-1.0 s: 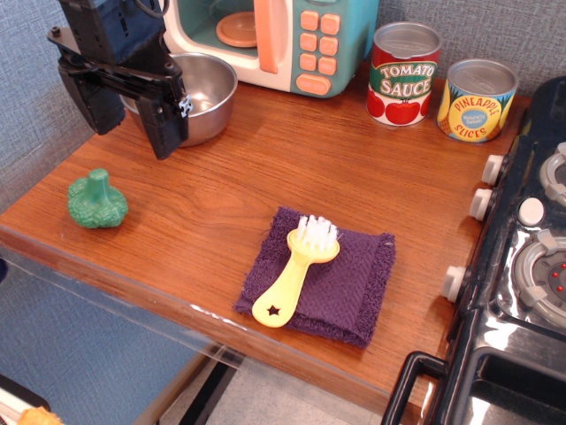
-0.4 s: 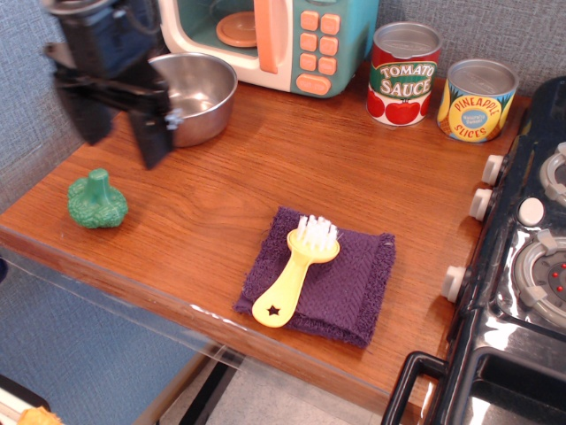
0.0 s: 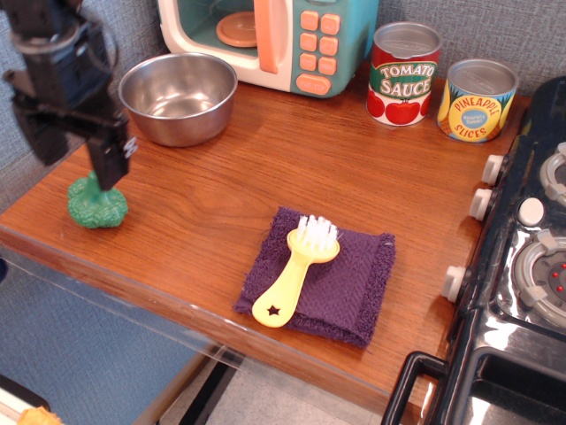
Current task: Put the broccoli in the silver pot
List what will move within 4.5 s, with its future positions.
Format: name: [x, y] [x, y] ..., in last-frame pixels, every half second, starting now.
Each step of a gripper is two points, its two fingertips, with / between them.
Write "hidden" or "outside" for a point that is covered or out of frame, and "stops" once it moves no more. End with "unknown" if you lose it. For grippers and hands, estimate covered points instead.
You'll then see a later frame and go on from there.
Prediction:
green toy broccoli: [97, 201] [97, 201] [97, 201] [98, 203] [104, 213] [134, 145] [153, 49] [160, 75] [189, 90] [175, 97]
black robot gripper: [53, 161]/[110, 186] [49, 183]/[105, 208] [71, 175]/[125, 197] [90, 179]/[125, 194] [98, 190]/[119, 197] [122, 120]/[144, 127] [141, 27]/[161, 32] [141, 54]/[167, 60] [136, 67]/[189, 75] [110, 47]/[171, 58]

